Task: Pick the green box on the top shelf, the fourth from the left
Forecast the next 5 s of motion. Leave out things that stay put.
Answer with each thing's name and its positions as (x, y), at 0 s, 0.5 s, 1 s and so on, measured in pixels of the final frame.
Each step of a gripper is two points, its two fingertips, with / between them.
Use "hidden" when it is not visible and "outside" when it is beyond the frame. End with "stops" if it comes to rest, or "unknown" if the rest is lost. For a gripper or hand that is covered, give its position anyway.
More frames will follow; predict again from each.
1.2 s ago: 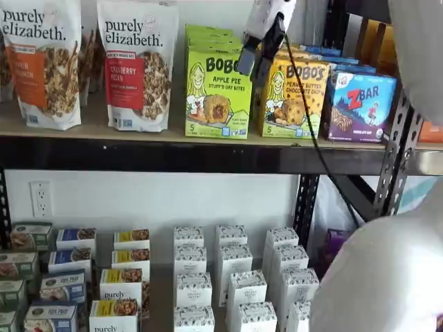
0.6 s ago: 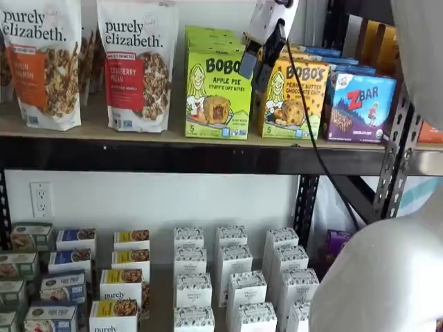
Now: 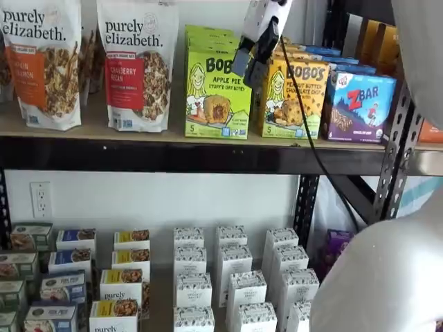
white gripper with black fingers: (237, 73)/(250, 86) (230, 59)/(243, 72) (227, 47)/(239, 61) (225, 39)/(236, 53) (225, 37)/(235, 52) (228, 39)/(237, 55) (230, 44)/(239, 59) (230, 51)/(239, 67) (230, 58)/(239, 75) (232, 64)/(240, 81) (232, 68)/(241, 84)

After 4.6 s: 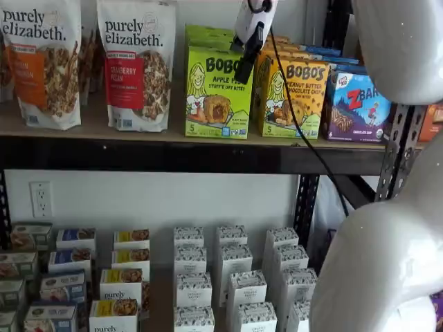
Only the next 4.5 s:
green Bobo's apple pie box: (219, 94) (219, 94) (219, 94) (219, 94) (219, 94) (219, 93) (219, 90) (223, 88) (230, 89) (238, 95)
white gripper with black fingers: (232, 65)/(240, 82) (233, 68)/(241, 85) (233, 73)/(239, 88) (234, 78)/(237, 88) (233, 80)/(236, 88) (233, 79)/(236, 87) (234, 77)/(237, 84) (237, 74)/(241, 81) (245, 74)/(248, 81) (253, 77)/(257, 85)

